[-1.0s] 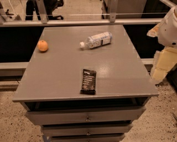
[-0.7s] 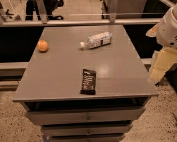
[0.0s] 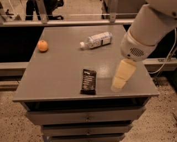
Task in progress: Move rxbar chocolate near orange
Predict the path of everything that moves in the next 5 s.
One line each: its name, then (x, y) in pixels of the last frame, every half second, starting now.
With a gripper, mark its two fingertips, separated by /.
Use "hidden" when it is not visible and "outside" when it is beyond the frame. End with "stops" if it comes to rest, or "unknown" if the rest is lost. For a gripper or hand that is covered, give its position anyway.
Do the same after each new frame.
black rxbar chocolate bar: (89, 82) (89, 82) (89, 82) (89, 82) (89, 82) (89, 82) (89, 82) (90, 80) (91, 80) (86, 73) (82, 67)
robot gripper with yellow fingers: (115, 89)/(124, 44) (90, 92)/(106, 52) (75, 90)/(97, 57) (74, 89)/(98, 59) (73, 89)/(99, 62) (73, 89)/(101, 65) (76, 90)/(101, 69) (83, 85)/(97, 75) (86, 83)/(95, 78) (82, 76)/(91, 70) (78, 69)/(86, 63)

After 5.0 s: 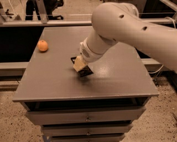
black rxbar chocolate bar: (82, 67) (80, 61) (78, 60) (66, 56) (57, 54) (56, 54) (56, 53) (57, 52) stops
robot gripper with yellow fingers: (78, 69)/(86, 63) (76, 64)/(84, 58) (73, 62)/(81, 56) (62, 58)/(70, 53) (54, 57)/(60, 52) (53, 57)/(59, 51) (53, 56)/(59, 50) (53, 56)/(60, 49) (53, 57)/(61, 48) (51, 61)/(67, 37) (56, 53)/(74, 28)

